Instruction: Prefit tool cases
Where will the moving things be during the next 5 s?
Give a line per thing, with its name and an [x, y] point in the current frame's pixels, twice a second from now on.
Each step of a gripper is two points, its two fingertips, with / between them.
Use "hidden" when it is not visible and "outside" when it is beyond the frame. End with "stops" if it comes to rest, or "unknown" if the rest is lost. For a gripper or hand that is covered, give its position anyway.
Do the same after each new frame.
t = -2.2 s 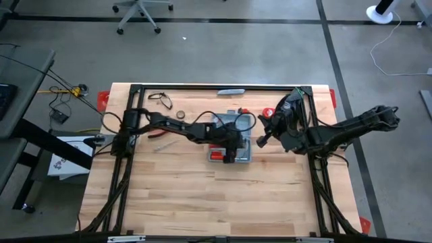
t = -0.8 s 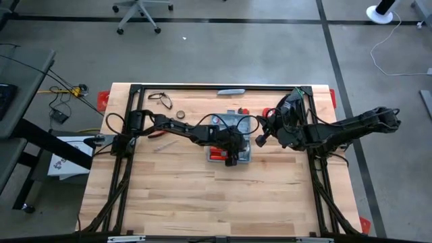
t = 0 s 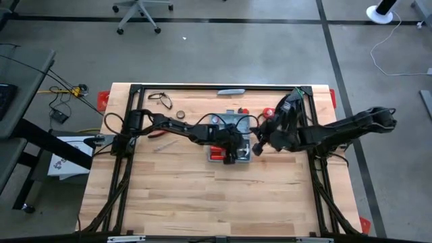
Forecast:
grey plastic tool case: [229, 138] [229, 137] [227, 135] [225, 133] [223, 130] [222, 128] stops
red-handled screwdriver: [225, 149] [225, 148] [224, 146] [224, 143] [222, 140] [221, 138] stops
robot's left gripper: [241, 145]/[241, 148] [226, 138]/[226, 140] [226, 146]/[226, 149] [225, 138]/[225, 141] [228, 146]/[227, 148] [225, 144]/[225, 146] [224, 141]/[225, 143] [223, 144]/[223, 146] [224, 142]/[224, 144] [222, 137]/[223, 140] [221, 139]/[222, 144]
robot's right gripper: [251, 128]/[251, 128] [242, 151]/[242, 151] [244, 149]/[244, 149] [241, 148]/[241, 148] [237, 141]/[237, 141] [236, 136]/[236, 136] [237, 135]/[237, 135] [236, 129]/[236, 129] [238, 126]/[238, 126] stops

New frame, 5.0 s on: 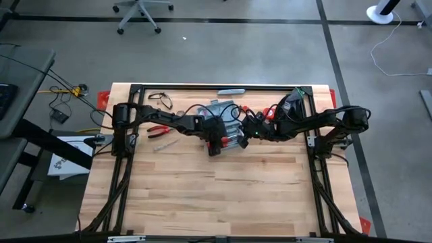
robot's left gripper: [221, 139]/[222, 144] [221, 137]/[222, 140] [221, 133]/[222, 136] [221, 127]/[221, 127] [222, 132]/[222, 132] [226, 141]/[226, 141] [226, 144]/[226, 144] [226, 144]/[226, 144] [226, 147]/[226, 147] [226, 147]/[226, 147] [230, 139]/[230, 139]
robot's right gripper: [239, 127]/[239, 127] [239, 127]/[239, 127] [239, 127]/[239, 127] [240, 127]/[240, 127] [243, 131]/[243, 131] [241, 139]/[241, 139] [244, 131]/[244, 131] [242, 127]/[242, 127] [240, 129]/[240, 129] [237, 134]/[237, 134] [235, 135]/[235, 135]

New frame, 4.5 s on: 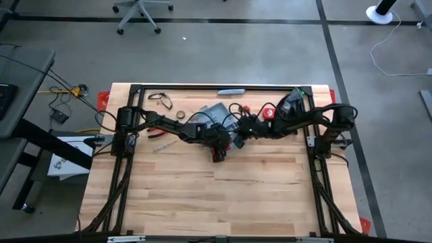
grey plastic tool case: [218, 130] [216, 131] [216, 132] [217, 133] [217, 136] [219, 138] stops
red-handled screwdriver: [220, 140] [218, 141] [219, 142] [220, 142] [218, 145] [217, 147] stops
robot's left gripper: [226, 147]/[226, 147] [230, 139]/[230, 139] [225, 141]/[225, 141] [227, 143]/[227, 143] [229, 147]/[229, 147] [228, 157]/[228, 157] [218, 143]/[218, 143] [216, 147]/[216, 147] [215, 145]/[215, 145] [194, 143]/[194, 143] [167, 146]/[168, 148]
robot's right gripper: [237, 134]/[237, 134] [235, 135]/[235, 135] [235, 135]/[235, 135] [235, 135]/[235, 135] [239, 140]/[239, 140] [238, 145]/[238, 145] [236, 140]/[236, 140] [232, 145]/[232, 145] stops

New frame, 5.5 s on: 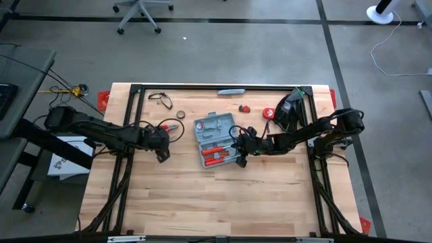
robot's left gripper: [163, 141]/[166, 147] [164, 138]/[168, 144] [160, 140]/[164, 145] [166, 145]/[166, 146] [175, 146]/[175, 147] [190, 142]/[190, 142] [195, 147]/[195, 147] [176, 143]/[176, 143] [174, 156]/[174, 156] [177, 144]/[177, 144] [180, 145]/[180, 145]
robot's right gripper: [232, 145]/[232, 145] [232, 145]/[232, 145] [232, 145]/[232, 145] [232, 146]/[232, 146] [232, 144]/[232, 144] [236, 139]/[236, 139] [237, 139]/[237, 139] stops

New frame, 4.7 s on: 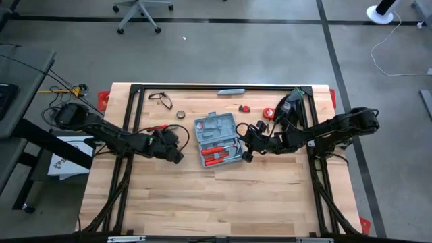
robot's left gripper: [179, 142]/[179, 142] [180, 150]/[180, 150] [178, 161]/[178, 161] [167, 161]/[167, 161] [153, 157]/[153, 157] [158, 150]/[158, 150] [157, 147]/[162, 150] [154, 145]/[161, 148] [158, 147]/[164, 149] [168, 152]/[169, 152] [180, 153]/[181, 153]

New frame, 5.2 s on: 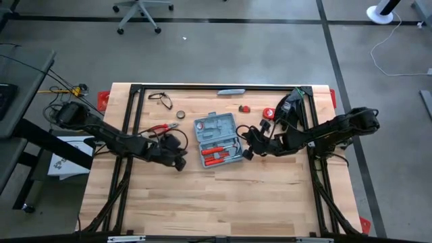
robot's left gripper: [186, 151]/[187, 152] [200, 142]/[200, 143] [213, 144]/[214, 145] [212, 142]/[214, 145] [211, 138]/[213, 142] [200, 143]/[202, 146] [200, 142]/[202, 145] [200, 141]/[202, 144] [208, 138]/[210, 141] [210, 140]/[212, 143] [211, 140]/[213, 143]
robot's right gripper: [243, 134]/[243, 134] [243, 128]/[243, 128] [243, 128]/[243, 128] [243, 128]/[243, 128] [237, 134]/[237, 134] [221, 136]/[221, 136] stops

